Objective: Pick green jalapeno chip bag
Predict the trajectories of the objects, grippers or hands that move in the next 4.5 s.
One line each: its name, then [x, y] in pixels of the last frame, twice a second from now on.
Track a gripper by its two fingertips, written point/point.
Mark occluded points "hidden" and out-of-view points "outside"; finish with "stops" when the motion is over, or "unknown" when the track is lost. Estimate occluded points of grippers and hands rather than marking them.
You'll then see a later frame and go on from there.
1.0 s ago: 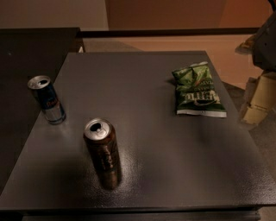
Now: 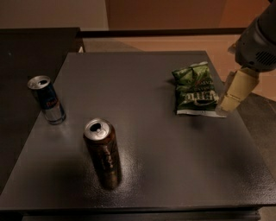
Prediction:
green jalapeno chip bag: [198, 91] [198, 91] [198, 91] [198, 91] [198, 91] [198, 89] [199, 86] [198, 80] [197, 70] [198, 60]
robot gripper: [220, 114]/[229, 50] [211, 102]/[228, 55] [204, 94]/[224, 66] [196, 95]/[212, 73] [188, 99]/[201, 78] [188, 96]/[198, 81] [189, 93]/[195, 84] [192, 84]/[196, 77] [191, 74]/[196, 68] [192, 65]/[197, 59]

